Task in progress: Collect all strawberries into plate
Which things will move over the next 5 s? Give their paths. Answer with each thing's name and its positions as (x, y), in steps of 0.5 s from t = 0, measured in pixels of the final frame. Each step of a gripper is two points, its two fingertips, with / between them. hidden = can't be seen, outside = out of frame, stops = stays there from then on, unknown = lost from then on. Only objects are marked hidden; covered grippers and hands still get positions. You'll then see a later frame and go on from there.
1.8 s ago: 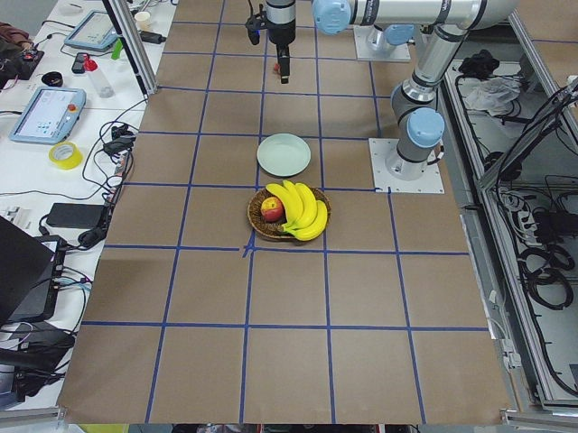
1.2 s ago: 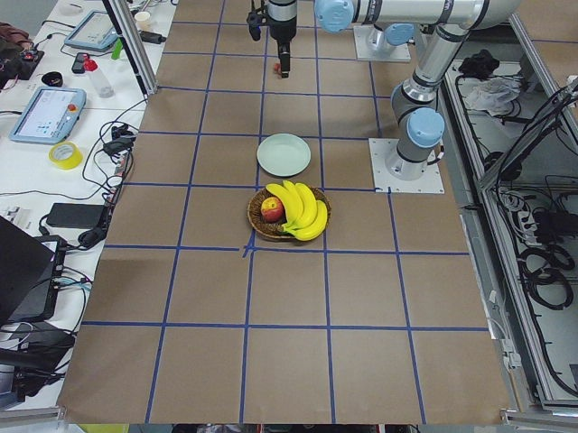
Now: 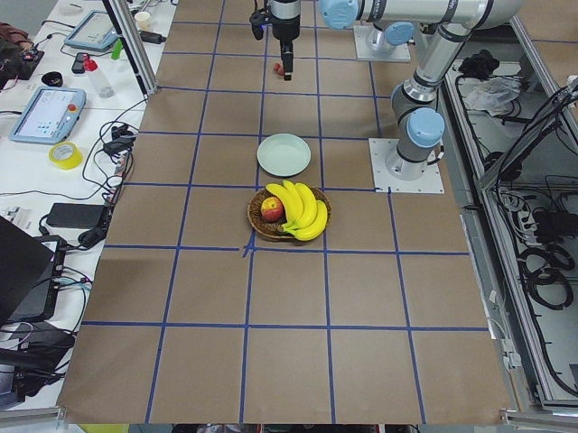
robot's right gripper: outside outside outside outside (271, 23)/(275, 12) (272, 62)/(279, 50) (280, 80)/(286, 69) (281, 80)/(287, 70) (283, 78)/(287, 71) (281, 75)/(284, 72) (277, 73)/(280, 69)

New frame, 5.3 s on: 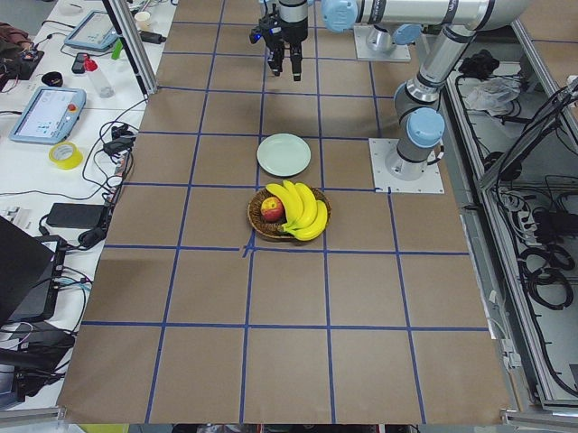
red strawberry: (276, 72) (279, 87) (281, 103) (282, 111) stops
robot's right gripper: (277, 77)/(280, 74) (280, 96)/(282, 93) (282, 111)/(283, 108) (284, 113)/(286, 108) (279, 104)/(282, 93) (267, 79)/(269, 66) (274, 69)/(275, 57) (279, 74)/(280, 66) (276, 72)/(277, 68) (277, 79)/(278, 76) (288, 99)/(289, 97)

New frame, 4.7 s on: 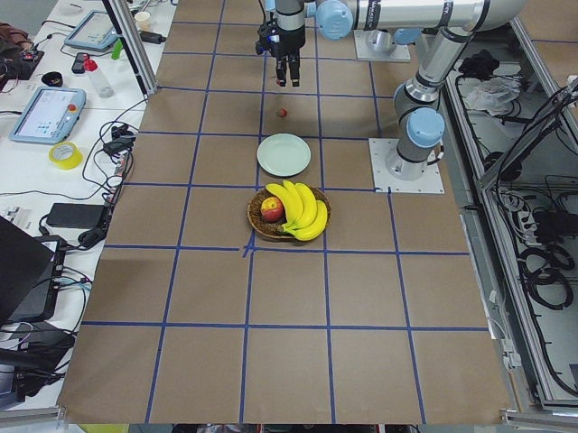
robot's left gripper: (296, 87)/(295, 70) (296, 88)/(295, 70) (296, 87)/(295, 70) (296, 87)/(295, 70) (295, 87)/(294, 70) (295, 87)/(294, 70) (295, 88)/(294, 70) (294, 89)/(293, 71) (291, 94)/(289, 76) (286, 102)/(284, 84) (281, 112)/(280, 95)
robot's right gripper: (283, 89)/(284, 86) (289, 105)/(290, 102) (289, 107)/(290, 103) (285, 94)/(287, 85) (281, 58)/(284, 48) (283, 15)/(285, 3) outside outside (282, 4)/outside (287, 34)/(287, 23) (289, 45)/(289, 35)

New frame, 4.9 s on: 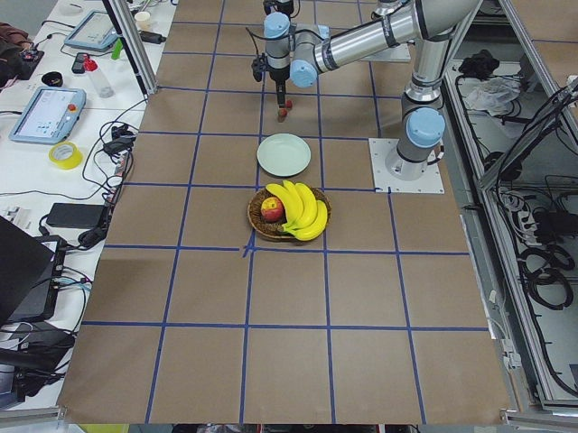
red strawberry: (282, 113) hidden hidden hidden hidden hidden hidden hidden hidden (303, 154) (303, 154)
robot's left gripper: (282, 108)/(281, 91) (280, 118)/(280, 102) (283, 122)/(282, 108) (284, 124)/(283, 111) (281, 119)/(281, 113) (271, 118)/(271, 112) (265, 138)/(264, 132) (271, 153)/(270, 147) (277, 158)/(275, 151) (284, 162)/(279, 147) (274, 148)/(269, 129)
robot's right gripper: (289, 44)/(289, 34) (289, 46)/(289, 37) (290, 46)/(290, 38) (290, 44)/(290, 41) (284, 47)/(285, 43) (281, 65)/(282, 62) (282, 86)/(284, 84) (281, 106)/(283, 103) (283, 111)/(286, 106) (280, 103)/(284, 96) (269, 65)/(274, 57)

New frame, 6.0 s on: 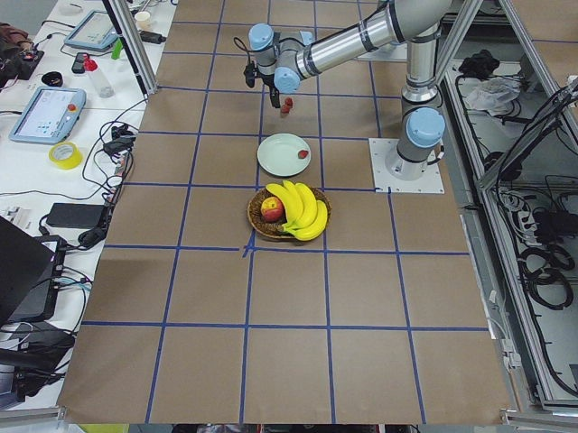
red strawberry: (284, 109) (284, 109) hidden hidden hidden hidden (276, 112) stops
robot's left gripper: (278, 108)/(277, 91) (287, 114)/(286, 99) (289, 116)/(288, 105) (290, 116)/(289, 106) (290, 113)/(289, 109) (284, 107)/(284, 107) (280, 105)/(279, 101) (277, 115)/(275, 99) (280, 117)/(278, 105) (283, 115)/(281, 109) (280, 111)/(280, 111)

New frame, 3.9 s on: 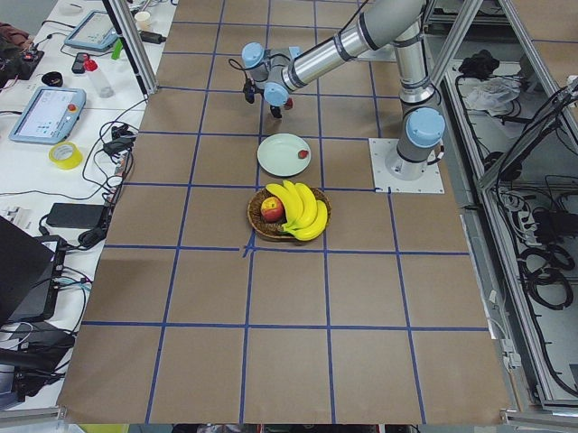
robot's left gripper: (279, 118)/(277, 104) (282, 115)/(281, 108) (281, 113)/(281, 110) (279, 109)/(279, 109) (276, 113)/(273, 103) (276, 119)/(272, 104) (278, 120)/(275, 108) (278, 120)/(276, 111) (277, 117)/(276, 113) (275, 115)/(274, 112) (271, 121)/(269, 117)

